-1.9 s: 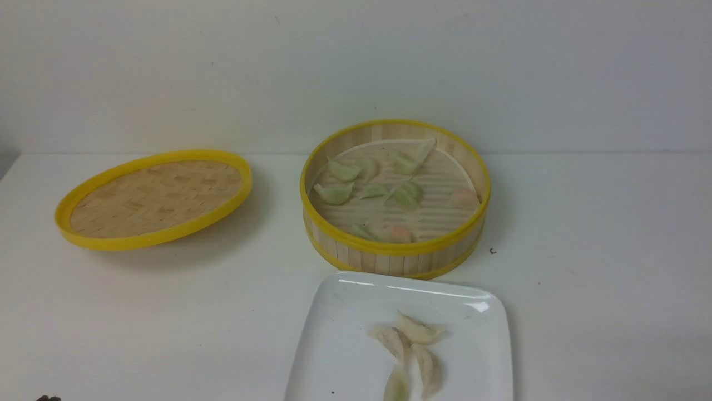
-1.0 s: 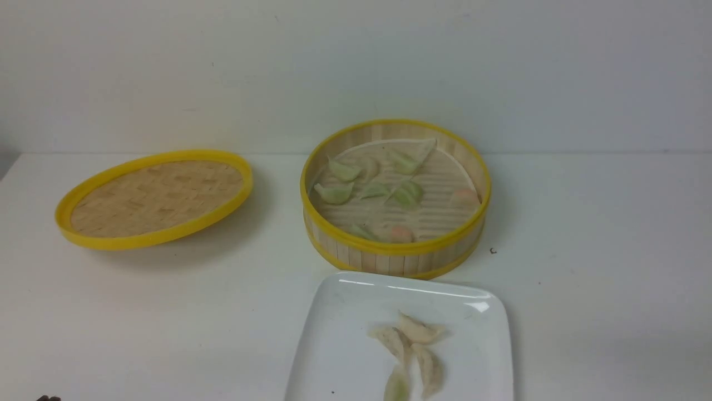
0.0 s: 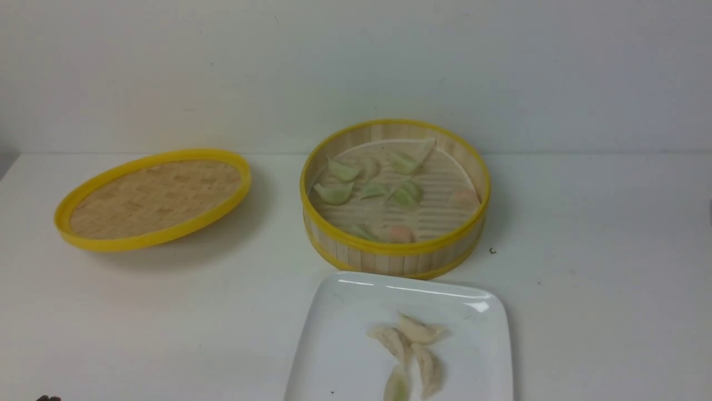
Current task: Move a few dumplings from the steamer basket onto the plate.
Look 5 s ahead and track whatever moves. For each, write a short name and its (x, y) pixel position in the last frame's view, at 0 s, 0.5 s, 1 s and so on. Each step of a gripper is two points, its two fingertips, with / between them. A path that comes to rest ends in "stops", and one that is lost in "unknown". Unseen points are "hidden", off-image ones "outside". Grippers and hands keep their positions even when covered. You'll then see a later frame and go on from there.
bamboo steamer basket with yellow rim: (396, 197) (396, 197) (396, 197) (400, 197) (400, 197) (400, 197) (406, 197) stops
green dumpling: (404, 197) (404, 197) (404, 197) (409, 197) (409, 197) (409, 197) (415, 197) stops
green dumpling: (413, 190) (413, 190) (413, 190) (418, 189) (418, 189) (418, 189) (423, 189) stops
pink dumpling: (464, 198) (464, 198) (464, 198) (473, 200) (474, 203) (474, 203) (475, 212) (474, 214) (474, 217) (472, 223) (467, 232)
robot's right gripper: outside (512, 144)/(512, 144) (447, 169)/(460, 160) (443, 210)/(463, 192) (435, 143)/(435, 143) (456, 189)/(474, 175) (460, 203)/(464, 200) (463, 157)/(465, 156) (453, 207)/(480, 196) (450, 226)/(475, 216) (446, 203)/(446, 203)

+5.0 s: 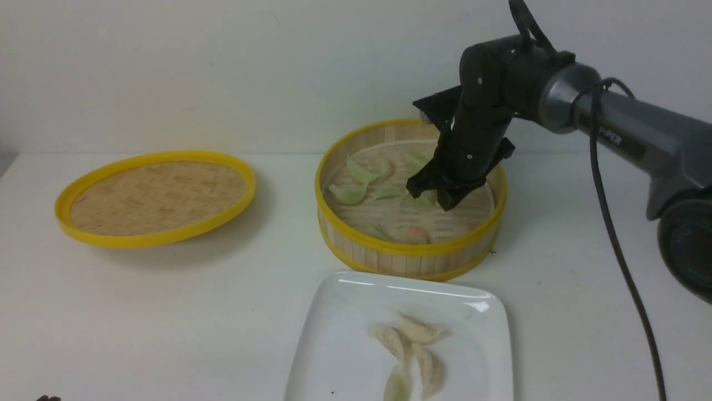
green dumpling: (418, 199) (418, 199) (417, 199) (417, 198) (452, 183) (464, 288) (458, 333) stops
green dumpling: (427, 192) (427, 192) hidden hidden (429, 189) (429, 189) (429, 189) (429, 189) (423, 166) (417, 297) (363, 362)
robot's right gripper: (446, 203)/(446, 203) (440, 173)/(443, 171) (401, 203)/(422, 193) (404, 203)/(418, 196) (426, 118)/(439, 113) (459, 316)/(471, 309) (423, 234)/(456, 214) (410, 185)/(440, 170) (437, 168)/(447, 163) (407, 282)/(419, 274) (356, 355)/(381, 334)

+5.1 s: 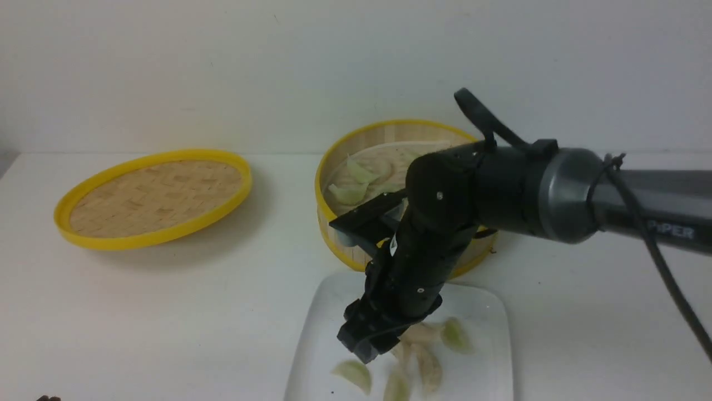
robot's right gripper: (362, 352)/(389, 329) (598, 69)/(599, 68) outside outside outside outside outside stops

